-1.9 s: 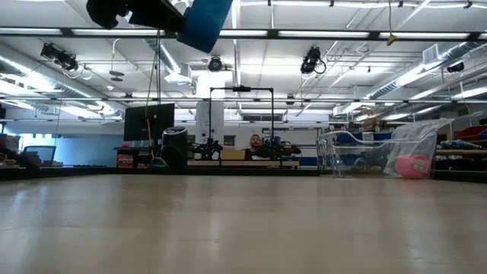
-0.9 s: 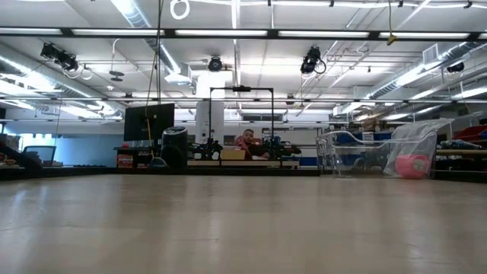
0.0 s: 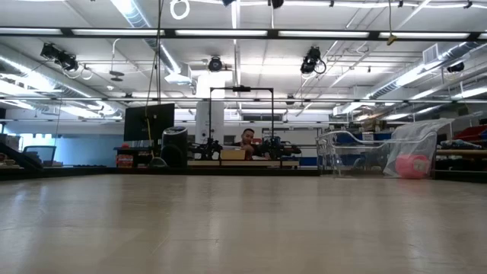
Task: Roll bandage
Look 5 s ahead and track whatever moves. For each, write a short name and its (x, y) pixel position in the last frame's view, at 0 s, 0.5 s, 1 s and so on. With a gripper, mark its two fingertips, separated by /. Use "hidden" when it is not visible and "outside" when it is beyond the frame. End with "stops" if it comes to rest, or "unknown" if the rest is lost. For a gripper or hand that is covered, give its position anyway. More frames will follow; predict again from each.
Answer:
blue bandage roll: (228, 1) (245, 49) (221, 42) (240, 14) (248, 6) hidden hidden hidden hidden hidden hidden
robot's right gripper: outside outside outside outside/(253, 19) outside/(246, 13) outside outside outside outside outside outside

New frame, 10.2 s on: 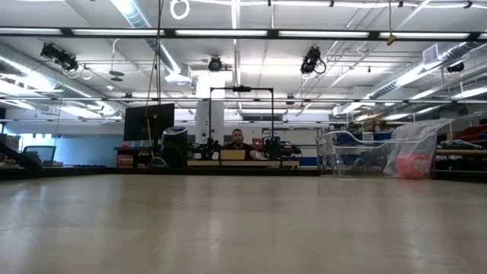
blue bandage roll: hidden hidden hidden hidden (247, 1) (248, 3) (251, 10) (255, 21) (246, 40) (226, 65) (207, 90)
robot's left gripper: outside outside outside outside outside outside/(235, 2) outside (237, 8)/(236, 11) (241, 15)/(240, 18) outside (188, 81)/(187, 81)
robot's right gripper: outside outside outside outside outside outside outside outside outside outside outside/(306, 12)

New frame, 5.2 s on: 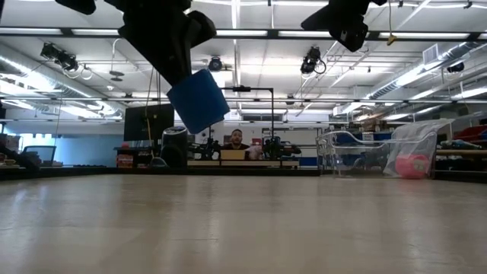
blue bandage roll: (198, 102) (196, 108) (189, 125) (156, 168) (151, 170) (151, 170) (162, 170) (172, 170) (182, 170) stops
robot's left gripper: (189, 92)/(187, 92) (187, 98)/(184, 97) (193, 101)/(185, 98) (195, 99)/(194, 99) (124, 116)/(124, 116) (105, 130)/(105, 129) (127, 158)/(127, 158) (144, 155)/(144, 155) (164, 154)/(164, 153) (162, 146)/(162, 145) (163, 143)/(162, 143)
robot's right gripper: outside/(304, 24) outside/(307, 20) outside/(313, 13) outside/(324, 18) (335, 35)/(329, 55) (241, 80)/(241, 81) (205, 132)/(206, 132) (204, 140)/(204, 140) (200, 118)/(200, 119) (252, 124)/(252, 124) (231, 132)/(231, 132)

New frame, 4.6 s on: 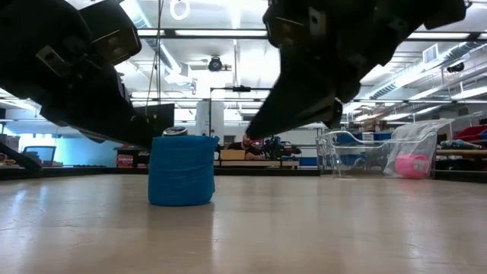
robot's left gripper: (162, 145)/(162, 145) (163, 143)/(163, 143) (179, 35)/(179, 34) (149, 1)/outside outside outside outside outside outside outside outside
robot's right gripper: (251, 135)/(251, 136) (227, 137)/(227, 137) (216, 88)/(216, 88) (257, 9)/(257, 10) outside outside outside outside (377, 5)/(377, 5) outside outside

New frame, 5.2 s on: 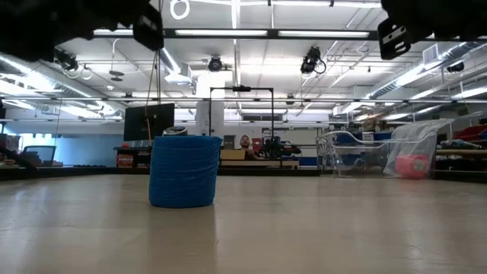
robot's left gripper: outside (165, 8)/(164, 7) (171, 21)/(171, 20) (158, 16)/(157, 15) (139, 15)/(138, 14) (145, 63)/(144, 63) (139, 57)/(138, 56) (151, 78)/(151, 77) (160, 111)/(152, 103) (161, 114)/(148, 102) (148, 122)/(136, 109)
robot's right gripper: outside (361, 16)/(360, 17) (348, 16)/(347, 17) (345, 22)/(345, 22) (344, 33)/(344, 33) (334, 51)/(334, 51) (304, 55)/(304, 55) (314, 59)/(314, 59) (325, 61)/(325, 62) (334, 66)/(334, 66) (335, 68)/(335, 68)

